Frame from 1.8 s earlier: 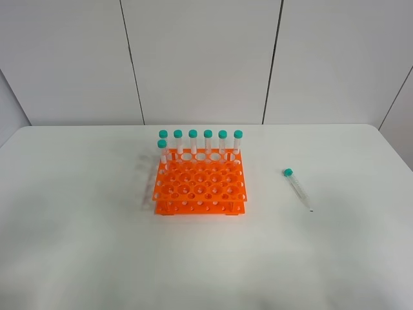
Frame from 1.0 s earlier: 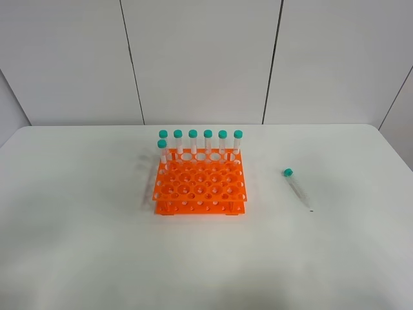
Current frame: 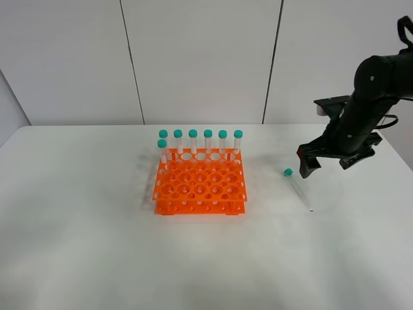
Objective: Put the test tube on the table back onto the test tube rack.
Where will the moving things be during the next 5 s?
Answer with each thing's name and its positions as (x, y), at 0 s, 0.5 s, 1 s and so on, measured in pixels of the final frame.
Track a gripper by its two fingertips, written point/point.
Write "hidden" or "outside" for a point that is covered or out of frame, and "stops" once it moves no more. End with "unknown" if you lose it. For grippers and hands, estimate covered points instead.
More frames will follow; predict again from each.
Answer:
clear test tube with green cap: (297, 189) (297, 189) (297, 189) (297, 189) (297, 189) (299, 189) (319, 131) (302, 139) (281, 154) (259, 170) (237, 174)
right gripper: (303, 177)/(344, 168) (295, 184)/(334, 176) (287, 190)/(324, 184) (283, 196)/(318, 190) (285, 197)/(317, 192) (297, 198)/(308, 195) (318, 143)/(327, 141) (300, 153)/(310, 149) (280, 169)/(289, 163) (258, 185)/(267, 178) (236, 189)/(245, 182)

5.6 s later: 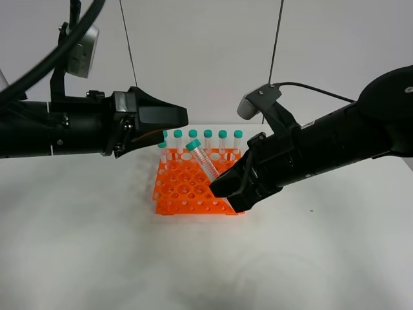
clear test tube with green cap: (212, 174) (206, 176) (204, 176) (203, 174) (202, 173) (203, 172) (198, 170) stops
left gripper: (187, 117)/(165, 136) (197, 127)/(177, 146) (203, 132)/(183, 150) (201, 134)/(186, 148) (197, 138)/(188, 146) (197, 138)/(189, 145) (192, 138)/(185, 145) stops
right gripper: (211, 189)/(220, 182) (205, 191)/(214, 183) (202, 189)/(212, 183) (201, 187)/(210, 181) (198, 186)/(208, 179) (186, 196)/(214, 172) (214, 170)/(238, 140) (276, 139)/(285, 107) (327, 184)/(338, 154) (375, 239)/(391, 211) outside

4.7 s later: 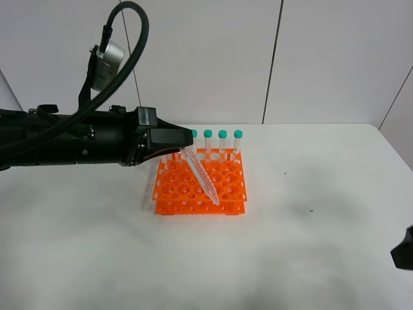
clear test tube with green cap: (198, 169) (199, 170) (195, 159) (168, 125) (121, 122) (145, 120) (199, 134) (182, 138) (180, 144) (178, 144) (179, 149)
left gripper: (192, 138)/(185, 145) (193, 138)/(185, 145) (188, 125)/(180, 133) (158, 89)/(150, 97) (123, 109)/(119, 101) (150, 126)/(152, 101) (213, 142)/(210, 114) (201, 132)/(192, 116) (199, 136)/(188, 122) (196, 136)/(186, 123) (197, 142)/(187, 129)

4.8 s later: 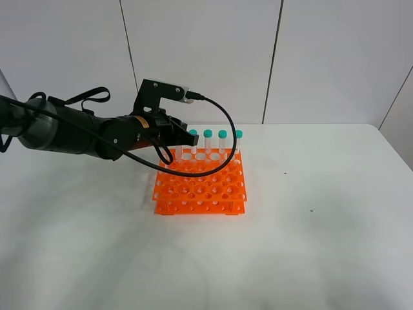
clear test tube with green cap: (179, 147) (179, 153) (179, 159) stops
left gripper: (197, 140)/(187, 127) (197, 147)/(187, 133) (197, 155)/(187, 141) (198, 154)/(187, 141) (198, 153)/(187, 141) (198, 154)/(187, 142) (198, 156)/(188, 143) (199, 157)/(189, 142) (190, 158)/(181, 144) (171, 159)/(163, 148) (149, 161)/(139, 153)

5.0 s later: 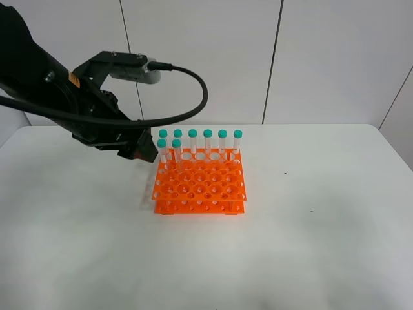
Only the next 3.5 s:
left gripper: (154, 160)/(146, 152) (102, 171)/(64, 165) (43, 191)/(5, 180) outside outside outside outside outside

